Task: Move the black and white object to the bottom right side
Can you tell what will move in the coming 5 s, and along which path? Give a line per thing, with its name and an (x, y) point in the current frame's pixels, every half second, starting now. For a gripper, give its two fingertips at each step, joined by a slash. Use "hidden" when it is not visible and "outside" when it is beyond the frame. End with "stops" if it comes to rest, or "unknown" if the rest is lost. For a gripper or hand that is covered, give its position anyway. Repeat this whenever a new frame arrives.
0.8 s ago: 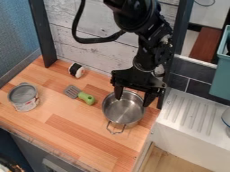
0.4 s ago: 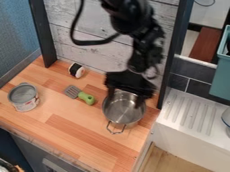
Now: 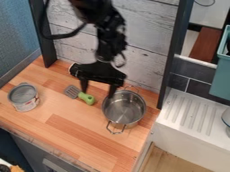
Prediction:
black and white sushi roll: (77, 70) (77, 70) (77, 70) (76, 70) (75, 70) (71, 69) (76, 71) (91, 92) (105, 122) (110, 138) (109, 143)
black robot gripper: (84, 93)/(110, 98) (60, 81)/(84, 85) (58, 74)/(80, 79) (62, 73)/(80, 77) (66, 75)/(80, 77) (65, 75)/(78, 77) (69, 78)/(83, 79) (84, 101)/(99, 101) (98, 132)/(114, 131) (101, 146)/(121, 145) (99, 149)/(124, 148)

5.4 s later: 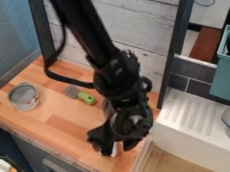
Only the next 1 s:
black robot gripper: (96, 151)/(126, 150) (92, 132)/(120, 125) (85, 115)/(105, 99)

